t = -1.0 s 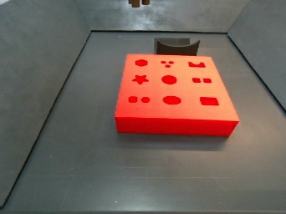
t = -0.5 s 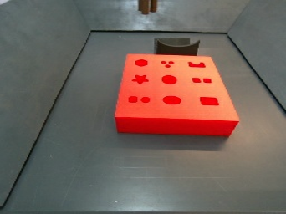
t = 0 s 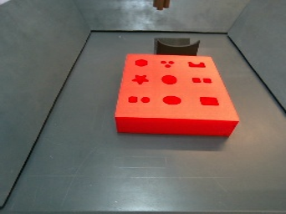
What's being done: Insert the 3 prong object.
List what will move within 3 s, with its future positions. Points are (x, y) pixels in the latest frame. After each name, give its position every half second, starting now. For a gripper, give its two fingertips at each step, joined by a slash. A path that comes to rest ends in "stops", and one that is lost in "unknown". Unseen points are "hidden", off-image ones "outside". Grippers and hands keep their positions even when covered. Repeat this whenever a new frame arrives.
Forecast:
brown three-prong peg: (161, 3) (169, 12) (172, 22) (173, 32) (173, 41) (171, 47) (169, 52)
robot gripper: outside (161, 8)/(184, 7) (163, 18)/(185, 16) (164, 30)/(186, 29) (165, 41)/(186, 40) (162, 49)/(182, 48) (160, 55)/(180, 55)

